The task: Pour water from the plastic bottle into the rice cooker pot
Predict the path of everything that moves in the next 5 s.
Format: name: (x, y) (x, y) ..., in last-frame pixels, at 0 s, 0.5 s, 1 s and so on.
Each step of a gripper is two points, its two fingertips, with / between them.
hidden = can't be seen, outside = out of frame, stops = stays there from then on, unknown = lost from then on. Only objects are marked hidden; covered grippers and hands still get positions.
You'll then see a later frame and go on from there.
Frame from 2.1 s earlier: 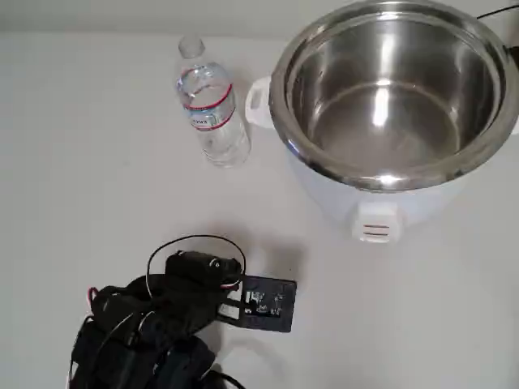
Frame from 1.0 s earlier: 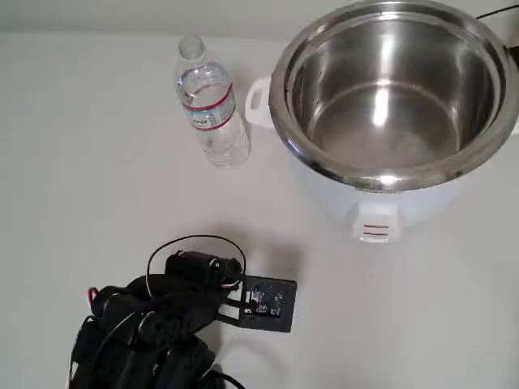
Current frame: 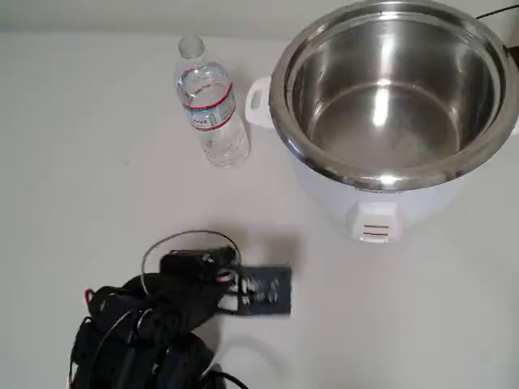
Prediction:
clear plastic water bottle: (212, 108) (212, 108) (212, 108) (214, 106) (220, 98) (230, 94) (210, 43) (240, 7) (284, 9) (294, 24) (304, 39)
gripper: (237, 275)/(237, 268) (242, 229)/(205, 204) (222, 164)/(156, 155) (243, 127)/(180, 122) (253, 107)/(200, 103) (251, 97)/(228, 95) (224, 41)/(197, 41) (258, 2)/outside outside outside outside

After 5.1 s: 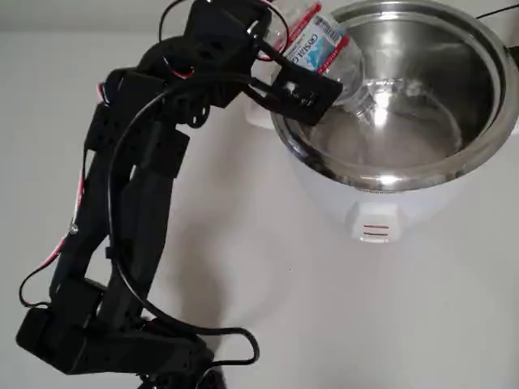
clear plastic water bottle: (307, 42) (308, 41) (310, 39) (312, 39) (314, 41) (305, 31) (231, 10) (161, 38) (203, 97) (223, 96) (230, 94)
gripper: outside outside outside outside outside outside outside (191, 65)/(163, 62) (227, 110)/(203, 109) (249, 101)/(216, 100) (253, 100)/(194, 101)

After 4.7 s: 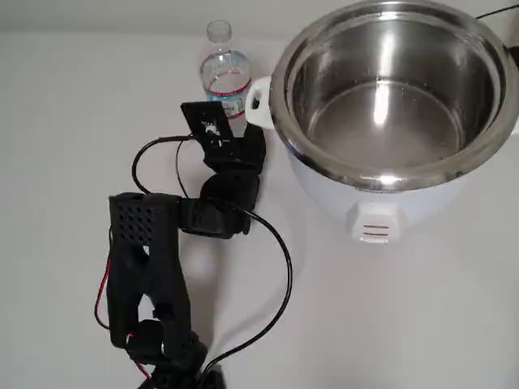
gripper: (252, 99)/(202, 99) (253, 108)/(194, 108) (262, 128)/(199, 122) (252, 158)/(181, 140) (262, 197)/(211, 148) (243, 267)/(243, 265) (247, 272)/(247, 272) stops

